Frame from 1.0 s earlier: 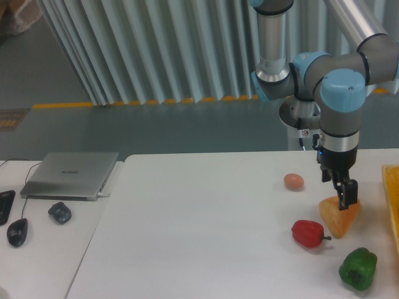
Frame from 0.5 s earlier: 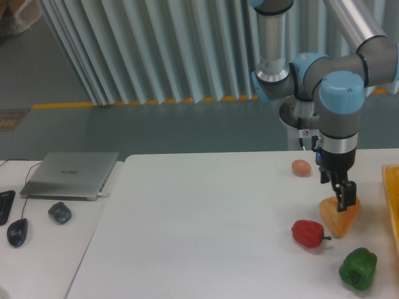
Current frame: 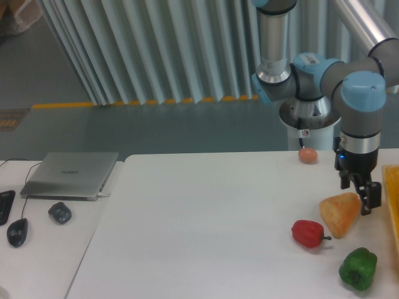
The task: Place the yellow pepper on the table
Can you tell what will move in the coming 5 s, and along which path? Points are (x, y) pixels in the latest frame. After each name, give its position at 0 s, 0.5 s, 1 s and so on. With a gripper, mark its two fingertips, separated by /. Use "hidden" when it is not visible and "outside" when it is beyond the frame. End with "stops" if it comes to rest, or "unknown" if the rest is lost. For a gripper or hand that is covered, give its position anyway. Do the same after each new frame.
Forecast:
yellow bell pepper: hidden hidden hidden hidden hidden hidden hidden hidden hidden (393, 178) (355, 185)
brown egg: (308, 156) (314, 144) hidden hidden hidden hidden hidden hidden hidden hidden hidden
gripper: (366, 214)/(347, 190) (394, 209)/(378, 185) outside/(397, 181) outside outside outside outside outside outside outside (353, 193)/(351, 181)

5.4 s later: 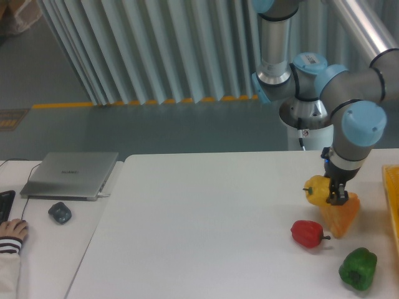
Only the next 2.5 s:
yellow bell pepper: (320, 191) (315, 195) (312, 200) (310, 204) stops
orange triangular bread: (340, 213) (341, 213) (345, 214) (348, 214) stops
gripper: (332, 196)/(330, 184) (321, 201)/(319, 189) (326, 213)/(321, 185) (334, 214)/(326, 187) (331, 204)/(322, 177) (302, 197)/(295, 171)

